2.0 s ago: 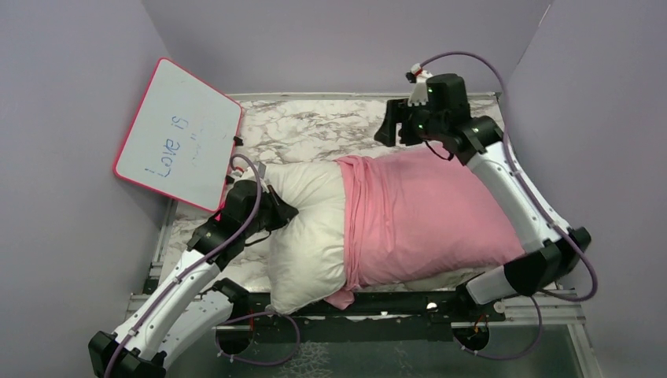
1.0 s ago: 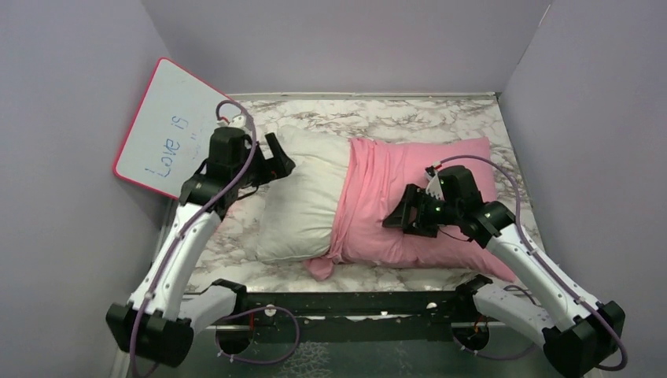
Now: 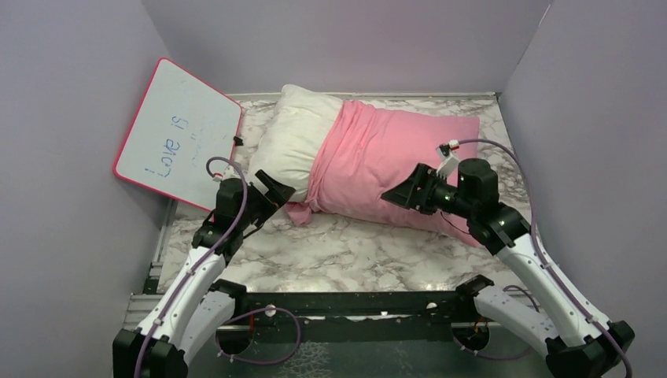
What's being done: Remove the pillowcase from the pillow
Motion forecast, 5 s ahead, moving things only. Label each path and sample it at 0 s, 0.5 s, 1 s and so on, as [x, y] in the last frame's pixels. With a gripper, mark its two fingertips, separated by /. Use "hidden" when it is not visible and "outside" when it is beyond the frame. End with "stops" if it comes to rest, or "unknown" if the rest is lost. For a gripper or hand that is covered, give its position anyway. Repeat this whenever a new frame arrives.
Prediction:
white pillow: [367, 162] [373, 163] [380, 167] [372, 171] [367, 174] [369, 173] [374, 172] [377, 172] stops
pink pillowcase: [396, 168] [401, 168] [410, 169] [404, 172] [401, 175] [403, 174] [409, 171] [415, 170] [411, 173] [412, 173] [419, 174]
robot's left gripper: [274, 204]/[293, 188] [290, 175]/[290, 175] [313, 203]/[313, 203] [309, 209]/[309, 209] [299, 216]/[299, 216] [306, 215]/[306, 215] [308, 212]/[308, 212] [304, 211]/[304, 211] stops
robot's right gripper: [382, 195]/[397, 200] [386, 217]/[399, 223] [379, 207]/[392, 217] [410, 202]/[410, 202] [383, 211]/[398, 218] [351, 221]/[365, 228] [376, 204]/[376, 204] [415, 200]/[415, 200] [366, 215]/[378, 217] [354, 220]/[364, 224] [399, 207]/[399, 207]

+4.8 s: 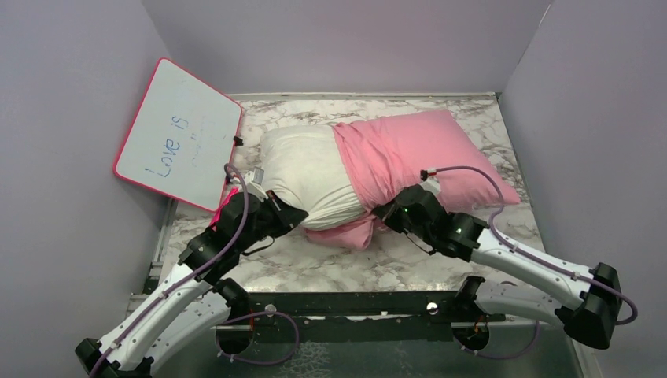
white pillow: [376, 173] [381, 179] [372, 184] [365, 187] [363, 189] [362, 191] [362, 193] [362, 196] [363, 200] [362, 219] [362, 227]
pink pillowcase: [417, 170] [423, 179] [417, 186] [410, 190] [407, 191] [408, 193] [409, 197] [410, 200] [409, 204] [409, 218] [407, 223]
robot's left gripper: [305, 211]/[305, 211] [298, 211]/[298, 211] [289, 219]/[289, 219] [286, 221]/[286, 221] [281, 222]/[281, 222] [281, 222]/[281, 222] [280, 221]/[280, 221] [279, 224]/[279, 224] [278, 229]/[286, 225] [278, 176]/[311, 174] [310, 195]/[311, 195]
robot's right gripper: [377, 210]/[377, 210] [399, 210]/[411, 215] [399, 212]/[419, 218] [445, 220]/[445, 220] [410, 210]/[433, 216] [391, 231]/[394, 232] [423, 216]/[424, 217] [402, 179]/[413, 179] [360, 164]/[368, 163] [355, 211]/[359, 210] [362, 208]/[367, 207]

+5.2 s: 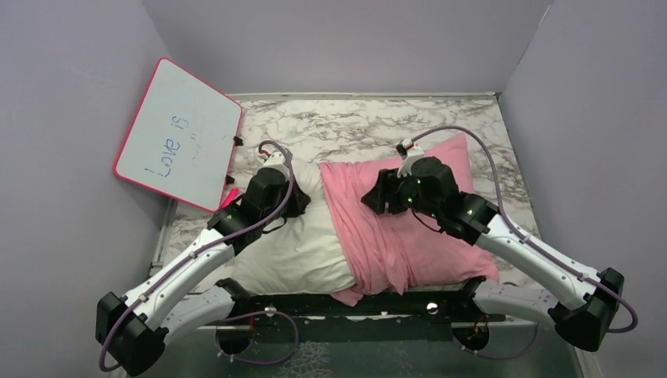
white pillow: [362, 227] [361, 233] [361, 233] [363, 232] [361, 233] [363, 232] [365, 231] [364, 228] [358, 217] [344, 200] [343, 200]
pink pillowcase: [406, 223] [406, 227] [407, 227] [410, 227] [406, 228] [416, 227] [423, 226] [421, 223] [416, 217] [397, 210] [397, 210]
robot's left gripper: [310, 199]/[310, 199] [306, 207]/[306, 207] [305, 211]/[305, 211] [305, 212]/[305, 212] [303, 213]/[303, 213] [303, 213]/[303, 213] [302, 213]/[302, 213] [300, 211]/[300, 211] [299, 175]/[299, 175] [275, 149]/[304, 146] [264, 199]/[291, 193]
robot's right gripper: [363, 198]/[378, 194] [347, 170]/[373, 163] [371, 166]/[371, 166] [403, 154]/[403, 154] [347, 169]/[370, 162] [379, 160]/[379, 160] [391, 151]/[404, 151] [417, 172]/[440, 172] [417, 205]/[438, 210] [412, 210]/[433, 214] [403, 212]/[423, 220]

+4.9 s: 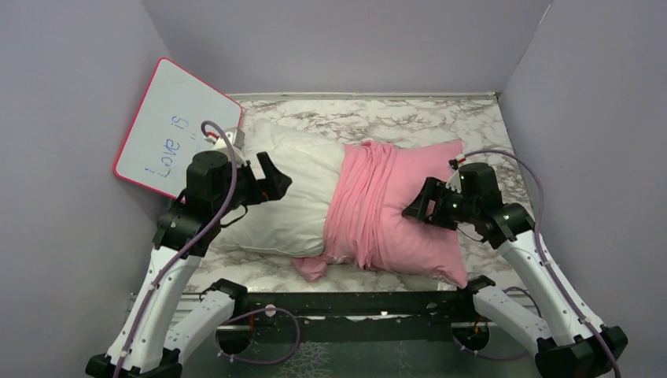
white pillow: [343, 200] [343, 200] [346, 200] [353, 196] [358, 194] [351, 189] [336, 182] stops
pink pillowcase: [397, 210] [396, 210] [395, 210] [394, 208] [401, 205] [398, 195] [386, 182] stops
robot's left gripper: [262, 181]/[291, 177] [274, 245]/[297, 236] [290, 243]/[306, 232] [305, 220]/[305, 220] [317, 221]/[317, 221] [313, 221]/[313, 221] stops
robot's right gripper: [403, 213]/[423, 220] [402, 211]/[422, 219] [402, 211]/[422, 219] [399, 220]/[414, 225] [397, 245]/[411, 249] [399, 231]/[420, 240] [393, 214]/[414, 221] [391, 236]/[406, 245] [374, 223]/[387, 230] [378, 223]/[383, 225] [375, 223]/[377, 224]

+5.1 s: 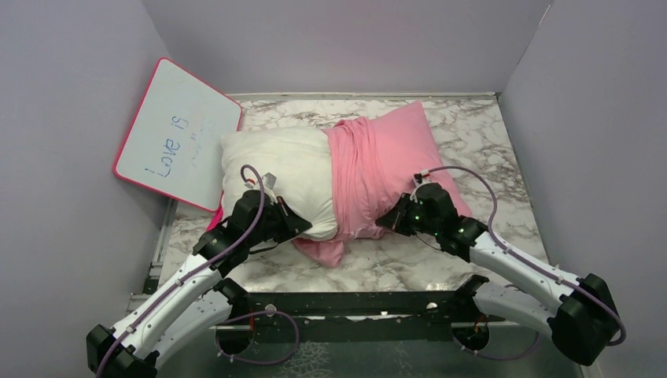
robot's left gripper: [311, 224]/[311, 224] [299, 212]/[299, 212] [294, 218]/[294, 218] [297, 219]/[297, 219] [299, 219]/[299, 219] [299, 218]/[299, 218] [292, 212]/[292, 212] [289, 219]/[289, 219] stops
robot's right gripper: [379, 221]/[379, 221] [421, 203]/[421, 203] [411, 212]/[419, 215] [388, 224]/[402, 229] [361, 234]/[377, 239] [369, 215]/[369, 215] [412, 203]/[412, 203] [402, 214]/[414, 216] [425, 222]/[447, 234] [423, 222]/[429, 225] [448, 215]/[449, 215]

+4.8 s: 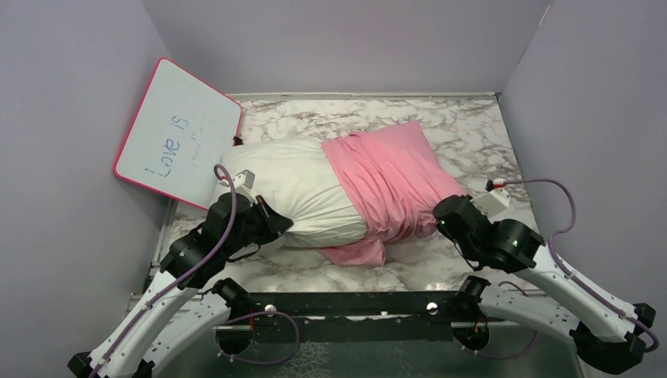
white pillow: [329, 191] [328, 193] [327, 195] [324, 201] [319, 216] [323, 219] [323, 223] [324, 227] [324, 230] stops
pink pillowcase: [390, 189] [389, 194] [391, 198] [392, 203] [388, 215] [389, 216] [388, 221] [387, 226] [386, 230] [386, 235] [390, 234]
robot's left gripper: [289, 220]/[289, 220] [285, 221]/[285, 221] [287, 227]/[287, 227] [279, 230]/[299, 225] [294, 172]/[323, 171] [306, 195]/[306, 195] [307, 209]/[307, 209] [302, 212]/[302, 212] stops
robot's right gripper: [442, 214]/[442, 215] [447, 209]/[464, 218] [407, 193]/[434, 193] [371, 191]/[385, 187] [372, 229]/[381, 229] [381, 212]/[401, 212] [372, 155]/[401, 151] [405, 155]/[405, 155] [415, 142]/[431, 143] [365, 174]/[377, 172] [423, 159]/[423, 159]

